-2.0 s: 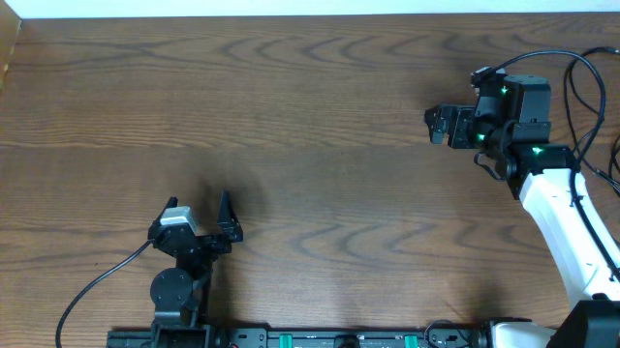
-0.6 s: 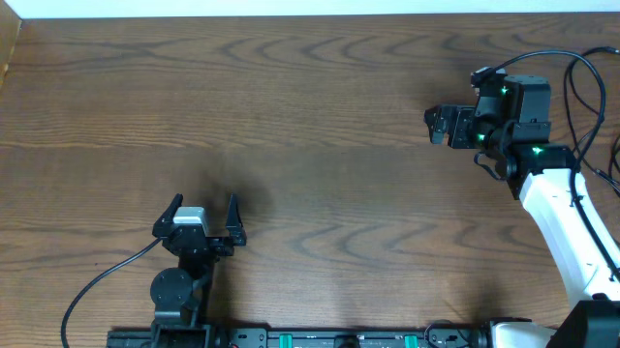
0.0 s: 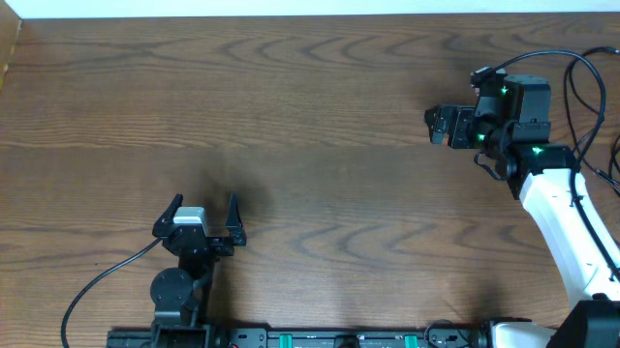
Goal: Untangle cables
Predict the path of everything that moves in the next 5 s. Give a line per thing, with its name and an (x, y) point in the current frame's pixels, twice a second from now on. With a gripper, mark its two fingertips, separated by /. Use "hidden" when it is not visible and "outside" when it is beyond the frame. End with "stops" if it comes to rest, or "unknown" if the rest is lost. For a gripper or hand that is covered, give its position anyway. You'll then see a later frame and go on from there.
right gripper: (428, 118)/(475, 93) (416, 126)/(460, 100) (412, 158)/(460, 140) (414, 184)/(462, 171) (418, 196)/(465, 185) (424, 197)/(472, 187) (439, 196)/(491, 188) (453, 192)/(510, 188) (460, 190)/(517, 188) (459, 192)/(518, 186) (466, 191)/(526, 186)

